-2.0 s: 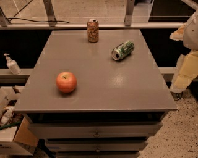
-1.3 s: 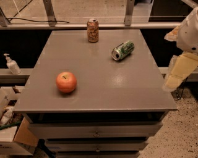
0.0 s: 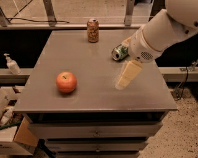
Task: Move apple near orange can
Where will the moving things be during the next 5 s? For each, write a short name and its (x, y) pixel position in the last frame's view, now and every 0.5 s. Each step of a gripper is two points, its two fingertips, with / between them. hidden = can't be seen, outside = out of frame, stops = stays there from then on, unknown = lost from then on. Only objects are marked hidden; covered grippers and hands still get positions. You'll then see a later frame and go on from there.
red apple: (66, 82) (66, 82) (66, 82) (66, 82) (66, 82) (66, 82) (66, 82) (66, 82) (63, 82) (67, 71) (74, 52)
robot gripper with yellow fingers: (118, 88)/(122, 44) (111, 87)/(117, 44) (96, 89)/(104, 49) (86, 92)/(95, 53) (79, 97)/(87, 57) (75, 101)/(82, 60) (71, 104)/(79, 63) (64, 99)/(72, 69) (59, 93)/(66, 73) (63, 82)/(70, 62) (69, 65)/(77, 44)

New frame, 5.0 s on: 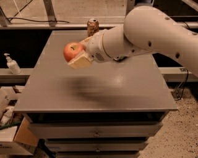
red apple: (74, 52) (83, 48) (92, 44) (99, 40) (105, 35) (108, 31) (109, 32) (107, 33) (106, 33) (105, 34) (104, 36)
robot gripper with yellow fingers: (69, 65)/(77, 44) (78, 60)/(86, 41) (86, 55)/(94, 37) (94, 50)/(101, 33) (98, 44)/(106, 29) (102, 39)/(110, 26) (103, 40)/(110, 27) (102, 40)/(109, 28) (101, 40)/(108, 29) (100, 40)/(106, 30) (99, 41)/(105, 31)

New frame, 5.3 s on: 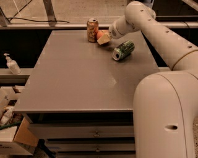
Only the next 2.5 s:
robot gripper with yellow fingers: (98, 42)/(103, 31) (97, 42)/(103, 31) (96, 44)/(101, 30) (95, 45)/(101, 29) (100, 42)/(107, 27) (110, 35)/(119, 19)

